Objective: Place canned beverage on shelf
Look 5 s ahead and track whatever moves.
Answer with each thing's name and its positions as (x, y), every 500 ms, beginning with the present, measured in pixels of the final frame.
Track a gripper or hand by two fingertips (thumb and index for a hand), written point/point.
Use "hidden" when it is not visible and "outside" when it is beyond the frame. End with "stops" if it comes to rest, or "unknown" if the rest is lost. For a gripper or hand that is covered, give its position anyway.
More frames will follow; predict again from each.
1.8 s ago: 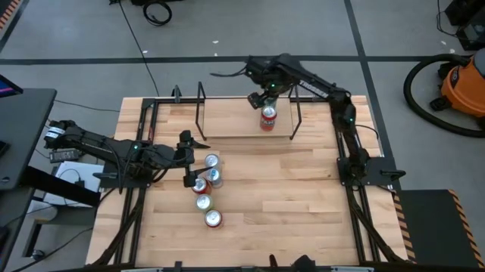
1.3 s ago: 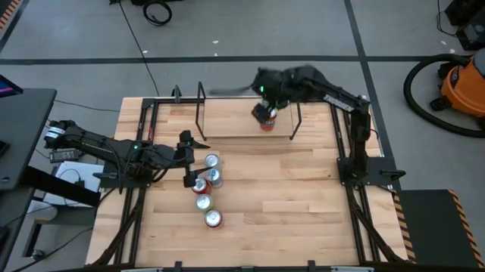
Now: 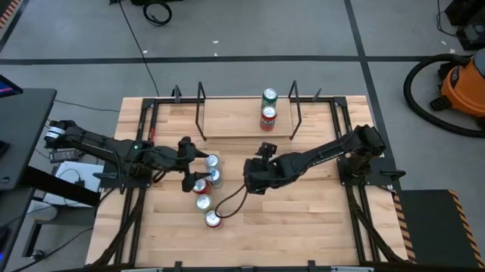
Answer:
slim blue and silver can: (215, 178) (215, 178) (215, 178) (215, 178) (215, 178) (216, 179) (217, 179) hidden (239, 142) (240, 126) (240, 107)
robot's left gripper: (209, 157)/(212, 174) (216, 159)/(218, 178) (216, 162)/(217, 180) (214, 165)/(212, 184) (216, 165)/(214, 183) (217, 169)/(215, 183) (223, 170)/(218, 183) (233, 166)/(227, 179) (239, 140)/(233, 154) (243, 112)/(238, 125) (239, 96)/(236, 110)
robot's right gripper: (251, 173)/(256, 155) (254, 177)/(260, 159) (255, 179)/(260, 161) (253, 183)/(258, 164) (253, 183)/(258, 164) (253, 183)/(258, 164) (254, 183)/(258, 165) (255, 183)/(260, 164) (266, 180)/(271, 163) stops

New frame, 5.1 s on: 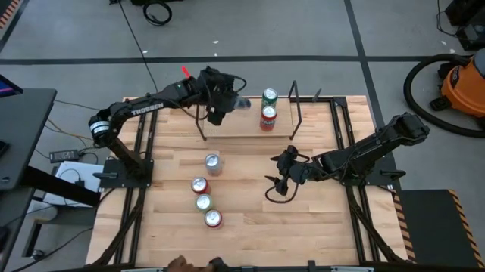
slim blue and silver can: (240, 103) (242, 107) (246, 121) (239, 123) (228, 121) (221, 119) (219, 121) (220, 125) (217, 121) stops
human hand: (211, 264)/(182, 255) (222, 258)/(192, 247) (206, 270)/(199, 262) (199, 270)/(192, 264) outside (202, 269)/(168, 255) outside outside outside outside outside
robot's left gripper: (239, 95)/(235, 108) (242, 100)/(236, 112) (246, 114)/(239, 125) (242, 116)/(234, 127) (232, 112)/(226, 124) (224, 111)/(216, 122) (224, 112)/(217, 123) (223, 114)/(216, 126) (219, 110)/(215, 122) (218, 107)/(215, 120) (217, 106)/(215, 120)

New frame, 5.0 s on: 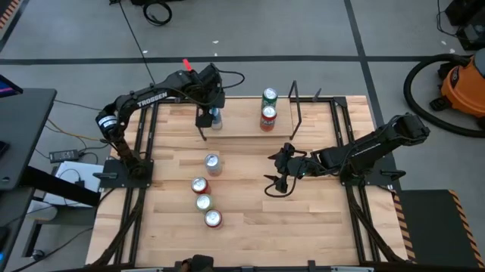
robot's left gripper: (217, 106)/(215, 120) (219, 104)/(216, 119) (225, 106)/(222, 121) (221, 96)/(227, 110) (209, 96)/(220, 106) (213, 104)/(222, 114) (212, 103)/(221, 115) (211, 100)/(220, 112) (221, 99)/(224, 115) (226, 97)/(228, 113) (212, 98)/(219, 111)

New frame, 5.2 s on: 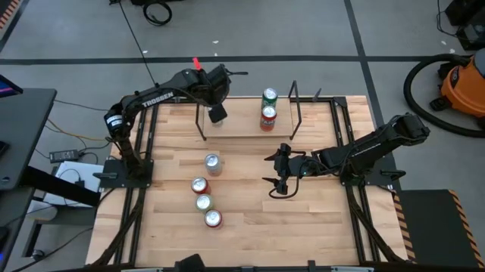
robot's left gripper: (212, 96)/(219, 109) (210, 100)/(219, 112) (209, 96)/(219, 107) (209, 98)/(219, 108) (209, 101)/(218, 111) (209, 101)/(218, 111) (210, 102)/(219, 113) (210, 102)/(217, 114) (212, 103)/(219, 116) (214, 106)/(218, 116) (216, 106)/(216, 118)

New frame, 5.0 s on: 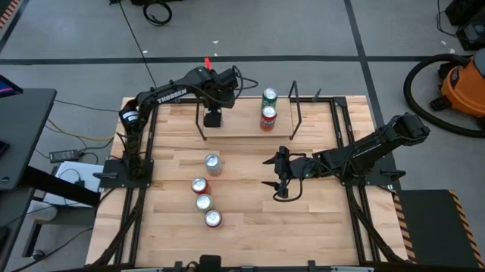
robot's left gripper: (216, 106)/(216, 118) (219, 107)/(213, 117) (220, 106)/(212, 116) (225, 106)/(213, 118) (231, 108)/(218, 120) (236, 116)/(227, 132) (231, 145)/(229, 164) (227, 160)/(224, 179) (209, 162)/(209, 179) (210, 149)/(213, 164) (210, 143)/(212, 158)

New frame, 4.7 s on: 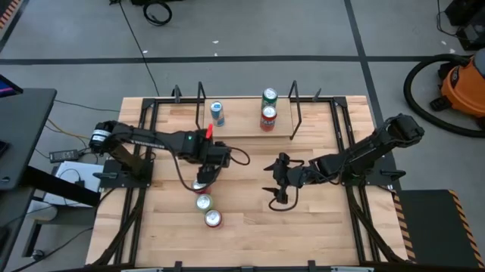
robot's left gripper: (211, 149)/(212, 164) (211, 138)/(214, 154) (208, 138)/(211, 154) (211, 144)/(216, 159) (210, 149)/(215, 164) (211, 149)/(216, 164) (214, 152)/(213, 168) (210, 153)/(212, 169) (212, 155)/(214, 171) (213, 150)/(218, 165) (210, 150)/(217, 168)

